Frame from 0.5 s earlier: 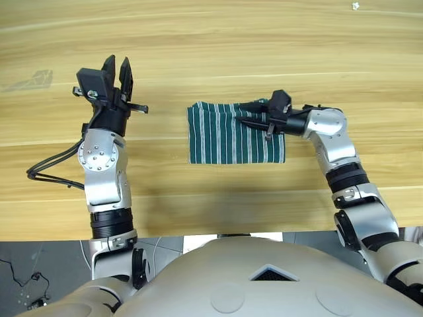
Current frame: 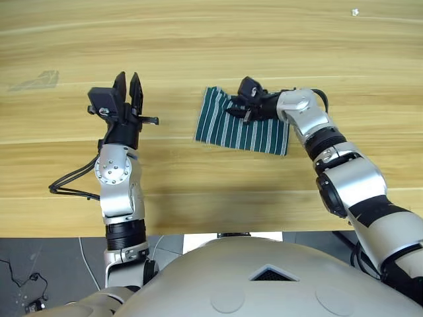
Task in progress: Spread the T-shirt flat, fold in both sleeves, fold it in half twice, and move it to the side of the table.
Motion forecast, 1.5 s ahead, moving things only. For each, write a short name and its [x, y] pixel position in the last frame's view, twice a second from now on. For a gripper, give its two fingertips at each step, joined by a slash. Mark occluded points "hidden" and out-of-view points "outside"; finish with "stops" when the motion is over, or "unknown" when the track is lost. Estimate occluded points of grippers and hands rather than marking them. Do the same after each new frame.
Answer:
folded green striped T-shirt: [243, 122] [314, 121] [323, 133] [323, 133]
left gripper: [124, 71]/[135, 72] [138, 77]/[150, 78] [149, 70]/[162, 72] [157, 46]/[171, 48]
right gripper: [225, 110]/[231, 100] [322, 93]/[333, 92] [343, 64]/[355, 65] [319, 30]/[333, 28]

